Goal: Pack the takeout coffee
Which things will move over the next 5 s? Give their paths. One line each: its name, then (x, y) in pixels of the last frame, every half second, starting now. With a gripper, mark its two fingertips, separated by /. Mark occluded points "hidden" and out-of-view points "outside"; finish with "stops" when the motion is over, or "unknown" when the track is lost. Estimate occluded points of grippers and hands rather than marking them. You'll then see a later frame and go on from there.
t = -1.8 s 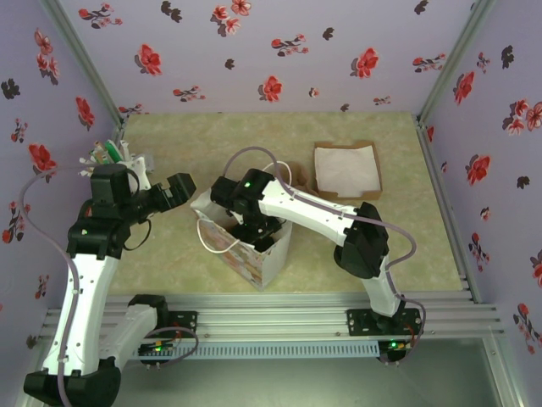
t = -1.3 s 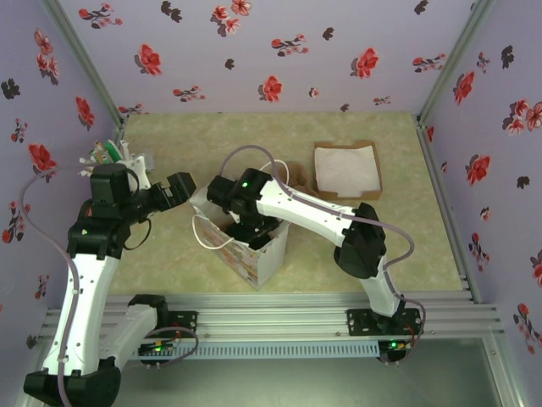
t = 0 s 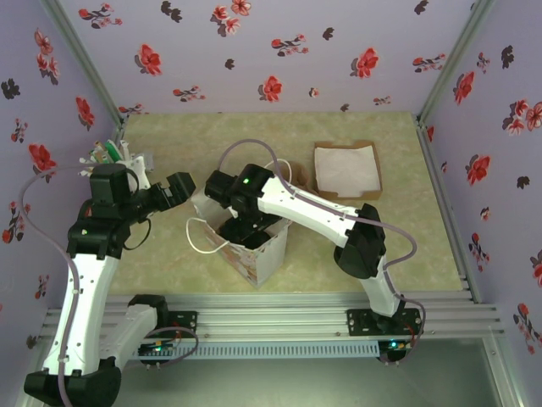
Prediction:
robot's left gripper: (167, 190)/(192, 179) (165, 190)/(190, 180) (170, 194)/(190, 190) (174, 198)/(191, 195) (177, 199)/(193, 197) (179, 202)/(194, 199) (180, 203)/(195, 201) (180, 203)/(195, 201) (176, 199)/(196, 198) (174, 194)/(198, 192) (176, 191)/(200, 190)
robot's right gripper: (238, 245)/(264, 227) (236, 243)/(264, 224) (235, 239)/(263, 220) (236, 236)/(264, 217) (237, 235)/(265, 217) (239, 233)/(265, 217) (236, 229)/(262, 213) (230, 219)/(257, 204) (228, 218)/(256, 203) (233, 218)/(261, 201) (239, 219)/(268, 203)

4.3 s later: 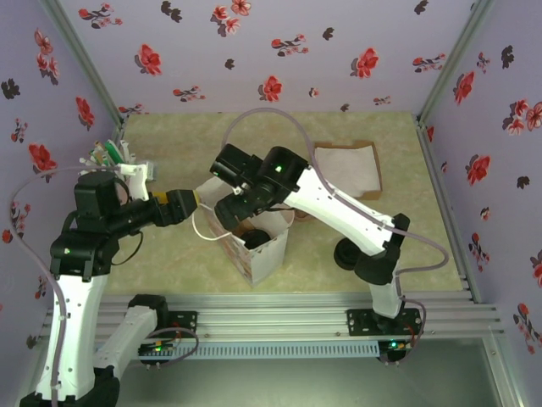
robot's left gripper: (175, 196)/(197, 194) (174, 192)/(198, 191) (184, 188)/(207, 187) (205, 184)/(227, 184) (209, 179)/(234, 180) (171, 191)/(202, 191) (154, 200)/(186, 196) (147, 194)/(178, 184) (116, 170)/(147, 156) (86, 159)/(112, 148) (93, 143)/(108, 138)
robot's right gripper: (229, 218)/(257, 202) (234, 218)/(263, 202) (253, 217)/(282, 201) (285, 216)/(314, 202) (307, 216)/(340, 204) (306, 209)/(339, 201) (303, 202)/(336, 198) (307, 189)/(339, 190) (291, 166)/(319, 165) (270, 156)/(291, 155) (281, 164)/(300, 166)

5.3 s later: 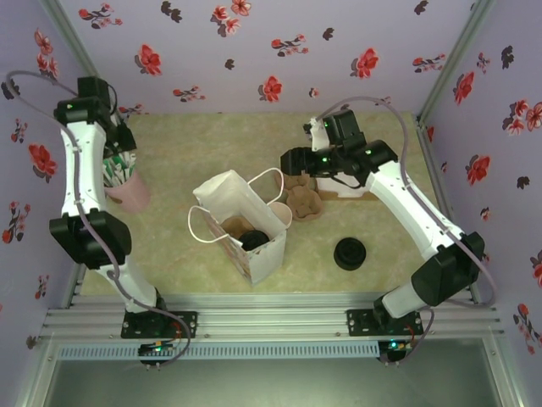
green wrapped straw: (119, 165) (121, 168) (124, 171) (124, 171) (123, 168) (122, 162) (121, 150) (129, 139) (146, 138) (144, 132) (121, 115)
white wrapped straw: (127, 168) (127, 170) (127, 173) (127, 173) (127, 171) (127, 168) (126, 163) (130, 162) (146, 166) (145, 160) (125, 143)
robot's left gripper: (113, 153)/(127, 148) (130, 162)/(142, 160) (128, 167)/(141, 165) (131, 167)/(136, 167) (131, 167)/(132, 167) (122, 155)/(122, 155) (104, 147)/(104, 147) (106, 142)/(106, 142) (142, 147)/(142, 147) (125, 140)/(125, 140) (102, 114)/(102, 114)
robot's right gripper: (282, 166)/(301, 167) (286, 167)/(304, 169) (286, 167)/(304, 170) (286, 168)/(304, 170) (286, 168)/(304, 170) (285, 169)/(304, 172) (284, 162)/(305, 165) (289, 161)/(310, 163) (299, 165)/(321, 166) (299, 168)/(322, 171) (295, 172)/(319, 173)

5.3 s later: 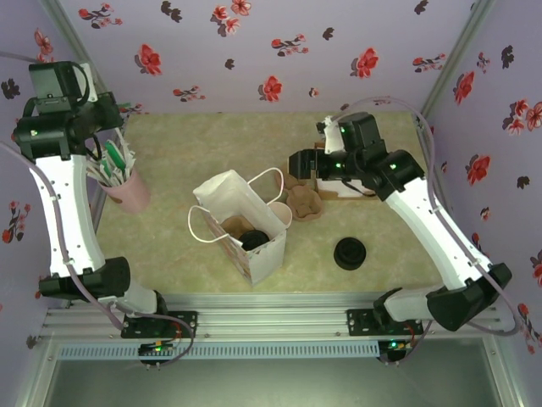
green wrapped straw: (119, 107) (142, 110) (164, 113) (186, 116) (178, 122) (169, 129) (161, 135) (151, 135) (154, 140) (174, 141) (202, 136)
white wrapped straw: (121, 139) (141, 140) (161, 141) (180, 142) (170, 140) (159, 139) (149, 138) (140, 140) (151, 189) (160, 222) (159, 223)
robot's left gripper: (106, 108)/(106, 108) (137, 105)/(137, 105) (161, 115)/(161, 115) (163, 117)/(163, 117) (164, 117)/(164, 117) (159, 117)/(159, 117) (136, 112)/(136, 112) (124, 114)/(124, 114) (100, 115)/(121, 115) (102, 145)/(139, 137) (135, 182)/(169, 172)
robot's right gripper: (290, 165)/(312, 166) (251, 124)/(266, 115) (202, 117)/(214, 101) (192, 129)/(201, 112) (187, 129)/(193, 117) (184, 130)/(185, 129) (161, 135)/(161, 134) (148, 138)/(149, 138) (151, 144)/(152, 143) (165, 129)/(165, 129) (193, 126)/(193, 126)

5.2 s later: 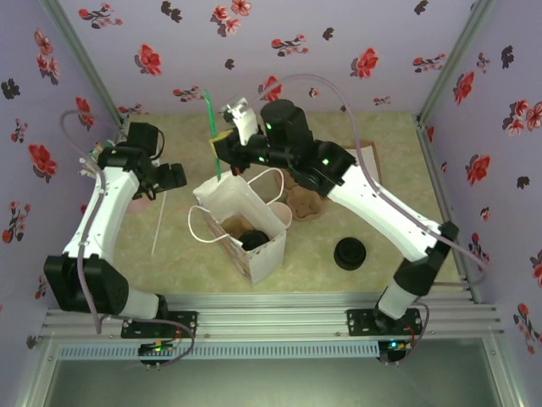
green wrapped straw: (213, 135) (229, 159) (218, 170) (221, 192) (224, 215) (225, 229) stops
white wrapped straw: (159, 223) (159, 223) (159, 223) (159, 223) (159, 223) (160, 223) (166, 222) (165, 205) (132, 170) (103, 135) (93, 123)
robot's left gripper: (148, 190)/(178, 181) (151, 207)/(177, 200) (151, 216)/(170, 211) (158, 218)/(168, 216) (157, 218)/(168, 215) (155, 208)/(167, 205) (164, 211)/(167, 210) (164, 195)/(164, 195) (123, 137)/(123, 137) (91, 121)/(91, 121) (81, 109)/(81, 109)
robot's right gripper: (212, 143)/(213, 142) (228, 165)/(228, 164) (218, 176)/(218, 175) (216, 185)/(222, 179) (217, 186)/(227, 177) (223, 184)/(233, 174) (225, 183)/(235, 173) (228, 184)/(241, 172) (241, 191)/(268, 169) (295, 189)/(324, 177) (297, 190)/(324, 181)

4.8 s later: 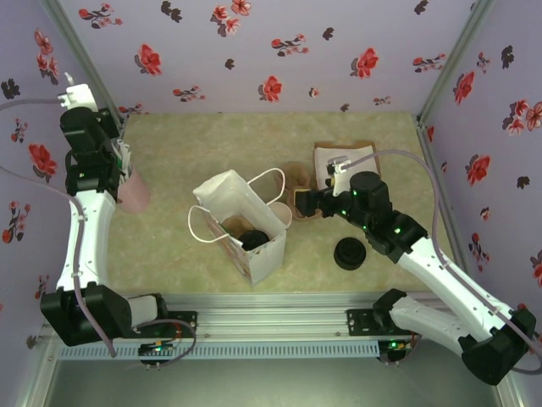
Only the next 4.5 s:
white wrapped straw: (87, 114) (102, 135) hidden hidden (117, 166) hidden hidden (117, 166) stops
robot's left gripper: (82, 108)/(82, 108) (99, 131)/(99, 131) (103, 152)/(106, 150) (70, 136)/(98, 120) (98, 137)/(128, 118) (151, 155)/(175, 141) (181, 146)/(204, 133) (210, 132)/(231, 121) (226, 139)/(247, 129) (229, 143)/(250, 134)
robot's right gripper: (298, 191)/(326, 182) (296, 190)/(323, 181) (296, 190)/(323, 181) (299, 193)/(326, 185) (312, 192)/(341, 187) (334, 202)/(365, 205) (326, 190)/(360, 192) (336, 172)/(369, 177) (334, 158)/(356, 161) (343, 164)/(357, 166)

